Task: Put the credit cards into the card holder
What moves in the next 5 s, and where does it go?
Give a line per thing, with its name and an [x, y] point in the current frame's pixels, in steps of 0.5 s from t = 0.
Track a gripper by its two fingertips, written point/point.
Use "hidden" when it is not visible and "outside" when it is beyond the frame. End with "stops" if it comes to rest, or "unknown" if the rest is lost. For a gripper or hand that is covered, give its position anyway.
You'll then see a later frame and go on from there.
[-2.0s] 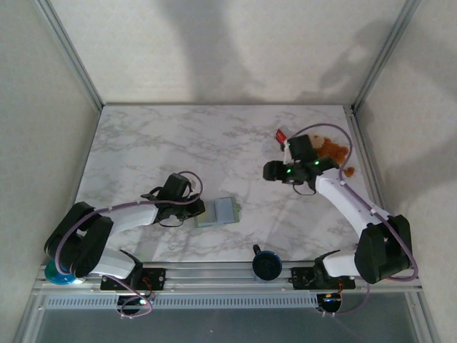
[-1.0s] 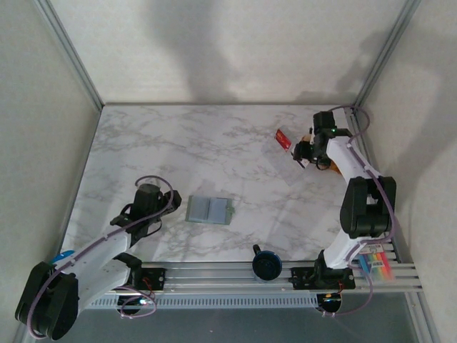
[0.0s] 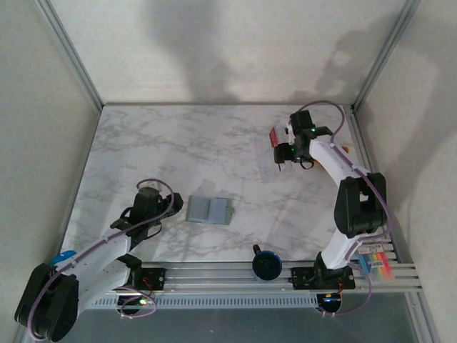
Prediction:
white card with black stripe: [278, 160] [283, 161] [288, 160] [290, 159] [280, 165] [259, 180] [234, 199] [219, 212] [217, 210] [216, 209] [216, 205]
red card: [273, 137] [274, 138] [275, 138] hidden hidden [284, 136] stops
clear acrylic card stand: [273, 154] [276, 154] [280, 153] [283, 153] stops
robot's left gripper: [165, 202]/[178, 197] [165, 206]/[179, 200] [167, 208]/[182, 203] [168, 208]/[182, 203] [169, 208]/[184, 202] [171, 208]/[185, 203] [186, 209]/[197, 205] [189, 208]/[196, 206] [190, 208]/[194, 206] [193, 205]/[195, 204] [194, 204]/[195, 203]
robot's right gripper: [280, 159]/[299, 158] [283, 160]/[301, 155] [292, 154]/[301, 151] [294, 154]/[295, 154] [286, 152]/[286, 152] [269, 175]/[269, 175] [237, 202]/[237, 202] [224, 210]/[224, 210] [221, 208]/[221, 208] [221, 207]/[221, 207] [222, 204]/[222, 204]

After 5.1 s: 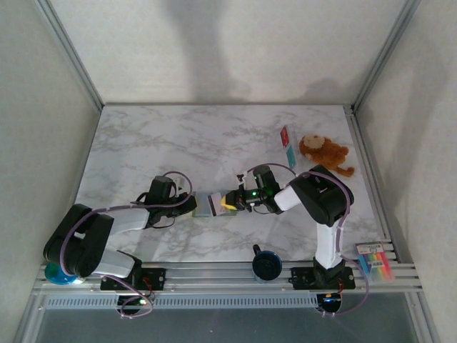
white card with black stripe: [216, 204] [213, 205] [210, 206] [207, 207] [204, 209] [205, 210] [206, 210] [202, 206] [200, 203] [201, 203] hidden
robot's left gripper: [194, 204]/[196, 203] [193, 206]/[195, 205] [192, 207]/[194, 206] [192, 208]/[194, 207] [190, 211]/[193, 209] [190, 212]/[193, 211] [191, 212]/[191, 212] [190, 204]/[190, 204] [194, 202]/[194, 202] [194, 201]/[194, 201] [204, 198]/[210, 196]
robot's right gripper: [222, 203]/[222, 203] [222, 201]/[222, 201] [217, 202]/[217, 203] [211, 206]/[212, 206] [206, 209]/[209, 210] [211, 212]/[213, 212] [214, 210]/[220, 210] [235, 208]/[248, 206] [215, 204]/[229, 201] [225, 196]/[234, 194] [223, 204]/[225, 203]

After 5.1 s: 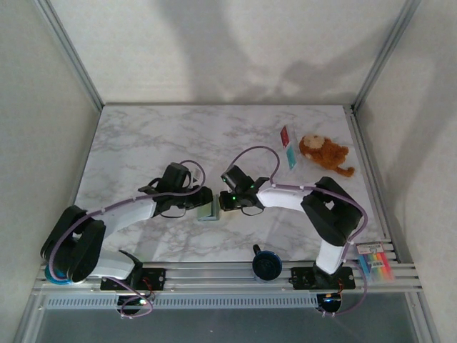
robot's left gripper: [207, 199]/[213, 197] [203, 204]/[210, 201] [204, 205]/[204, 205] [204, 205]/[204, 205] [203, 205]/[204, 205] [197, 208]/[198, 207] [199, 213]/[200, 212] [199, 214]/[200, 214] stops
robot's right gripper: [223, 204]/[226, 203] [226, 201]/[226, 201] [219, 203]/[219, 203] [212, 202]/[212, 202] [212, 202]/[212, 202] [211, 202]/[211, 202] [211, 202]/[211, 201] [210, 203]/[214, 202] [213, 202]/[213, 202] [214, 199]/[214, 199] [211, 198]/[211, 198]

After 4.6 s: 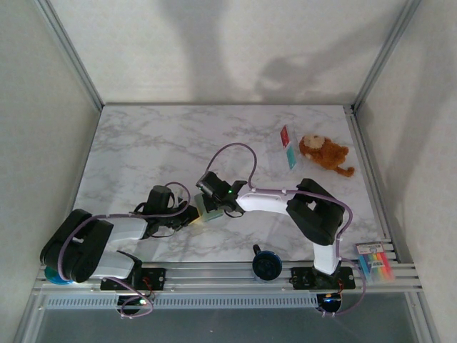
robot's right gripper: [213, 199]/[213, 199] [210, 198]/[210, 198] [209, 199]/[209, 199] [204, 198]/[204, 198] [205, 202]/[205, 202] [202, 202]/[202, 202] [205, 206]/[205, 206] [204, 206]/[204, 206] [205, 207]/[205, 207] stops

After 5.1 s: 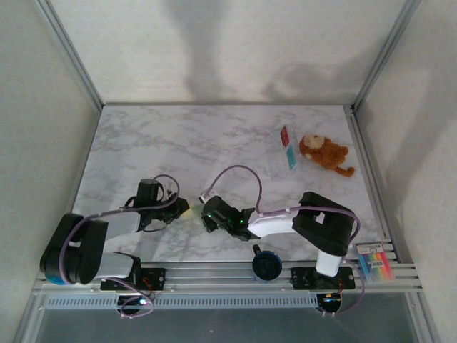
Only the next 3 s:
robot's left gripper: [190, 207]/[190, 207] [167, 194]/[178, 186] [126, 179]/[148, 166] [122, 183]/[148, 176] [122, 177]/[148, 172] [123, 167]/[148, 162] [122, 165]/[147, 160]
robot's right gripper: [205, 212]/[206, 212] [203, 199]/[216, 192] [283, 169]/[311, 169] [305, 188]/[330, 192] [298, 174]/[323, 175] [295, 166]/[319, 166] [295, 166]/[319, 167]

